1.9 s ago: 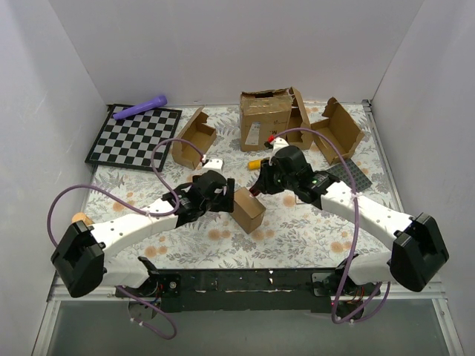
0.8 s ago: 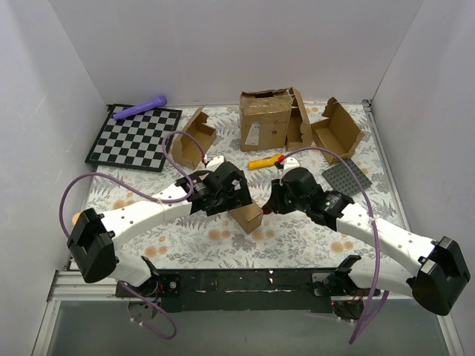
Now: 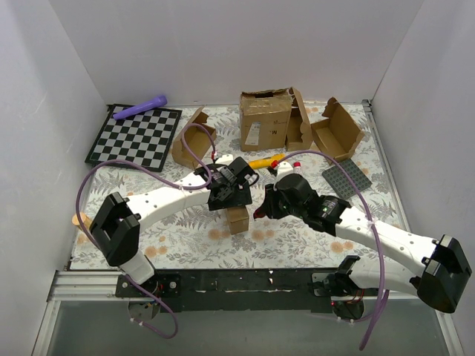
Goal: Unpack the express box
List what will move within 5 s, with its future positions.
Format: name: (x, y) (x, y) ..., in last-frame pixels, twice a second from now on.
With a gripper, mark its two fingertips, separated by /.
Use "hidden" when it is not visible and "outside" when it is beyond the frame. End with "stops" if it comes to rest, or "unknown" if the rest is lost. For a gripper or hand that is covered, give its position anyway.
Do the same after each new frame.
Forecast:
red and black utility knife: (263, 211) (262, 213) (258, 215) (255, 216) (250, 217) (249, 219) stops
robot's right gripper: (262, 207)/(266, 206) (263, 208)/(267, 206) (255, 213)/(257, 208) (246, 216)/(248, 211) (240, 216)/(242, 210) (240, 220)/(241, 214) stops

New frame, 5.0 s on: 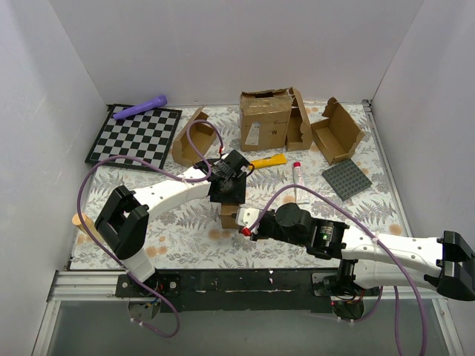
robot's left gripper: (223, 201)/(239, 202) (223, 200)/(240, 201) (224, 200)/(240, 201) (224, 200)/(240, 201) (224, 200)/(240, 201) (225, 199)/(241, 201) (225, 199)/(241, 201) (225, 199)/(241, 200) (225, 199)/(241, 200) (224, 199)/(241, 200) (228, 188)/(251, 190)
robot's right gripper: (240, 219)/(241, 214) (241, 220)/(242, 214) (243, 220)/(244, 214) (243, 220)/(244, 214) (243, 219)/(245, 214) (245, 219)/(246, 214) (248, 219)/(249, 214) (249, 219)/(250, 214) (257, 218)/(258, 212) (263, 216)/(265, 211) (264, 215)/(266, 210)

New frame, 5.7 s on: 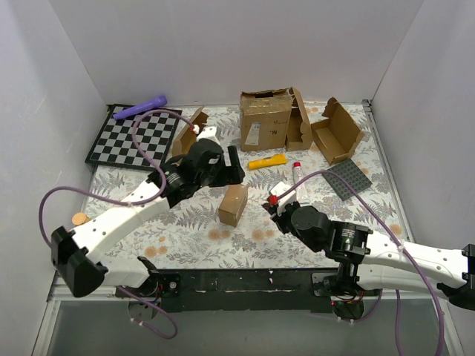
red and black utility knife: (275, 208) (261, 187) (246, 168) (242, 163) (241, 169) (240, 174) (240, 174) (236, 170) (207, 175) (185, 186) (189, 193)
robot's left gripper: (220, 176)/(244, 173) (212, 164)/(231, 165) (227, 172)/(239, 177) (227, 166)/(234, 172) (231, 164)/(235, 169) (238, 166)/(239, 170) (238, 167)/(239, 169) (233, 165)/(234, 166) (180, 164)/(183, 162) (171, 184)/(173, 181) (182, 195)/(184, 192)
robot's right gripper: (268, 208)/(272, 205) (260, 174)/(264, 172) (249, 163)/(250, 161) (254, 160)/(254, 158) (254, 168)/(253, 166) (250, 171)/(249, 169) (248, 172)/(247, 169) (250, 174)/(251, 165) (267, 183)/(279, 172) (271, 193)/(283, 180) (273, 196)/(286, 184)

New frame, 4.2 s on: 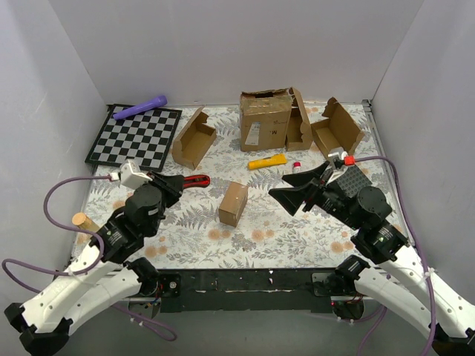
red and black utility knife: (186, 182) (184, 190) (192, 196) (194, 202) (194, 203) (194, 205) (194, 205) (194, 205) (194, 205) (194, 205) hidden
robot's left gripper: (178, 177)/(181, 175) (178, 188)/(180, 185) (183, 194)/(185, 190) (176, 210)/(185, 194) (172, 211)/(184, 193) (170, 217)/(182, 198) (190, 194)/(205, 181) (212, 190)/(235, 186) (212, 186)/(234, 184) (198, 192)/(216, 187) (202, 198)/(216, 193)
robot's right gripper: (269, 189)/(281, 176) (274, 195)/(286, 182) (273, 196)/(287, 185) (271, 195)/(286, 184) (271, 197)/(286, 186) (272, 198)/(287, 187) (266, 200)/(282, 191) (267, 202)/(283, 195) (261, 204)/(274, 199) (248, 205)/(262, 206) (243, 204)/(257, 209)

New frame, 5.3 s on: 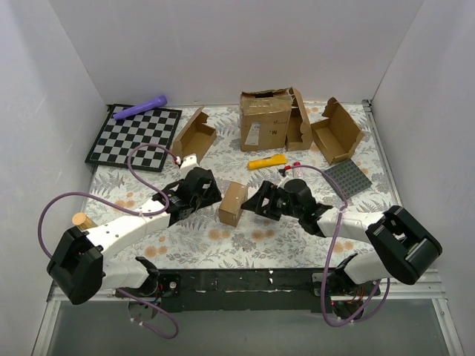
robot's left gripper: (204, 197)/(219, 192) (205, 202)/(219, 198) (205, 202)/(220, 197) (207, 201)/(222, 197) (207, 201)/(221, 197) (211, 203)/(225, 200) (204, 201)/(224, 196) (208, 181)/(231, 176) (217, 192)/(243, 194) (218, 194)/(243, 196) (218, 196)/(240, 198)
robot's right gripper: (242, 205)/(255, 211) (240, 202)/(251, 208) (243, 203)/(254, 209) (242, 202)/(253, 208) (240, 200)/(248, 207) stops

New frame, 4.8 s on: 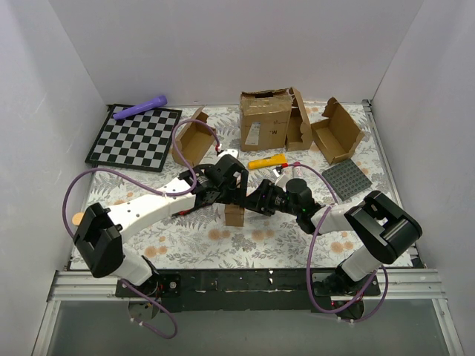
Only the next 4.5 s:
robot's left gripper: (218, 196)/(242, 199) (219, 195)/(238, 197) (221, 193)/(231, 195) (218, 193)/(237, 196) (224, 195)/(229, 196) (225, 195)/(226, 195) (221, 192)/(223, 192) (219, 188)/(221, 188) (212, 189)/(214, 189) (213, 197)/(215, 196)
robot's right gripper: (239, 202)/(247, 206) (239, 202)/(247, 206) (239, 202)/(247, 205) (239, 202)/(247, 205) (239, 202)/(247, 205) (240, 203)/(250, 206) (243, 204)/(254, 206) (249, 209)/(261, 212) (255, 206)/(268, 205) (261, 202)/(276, 198)

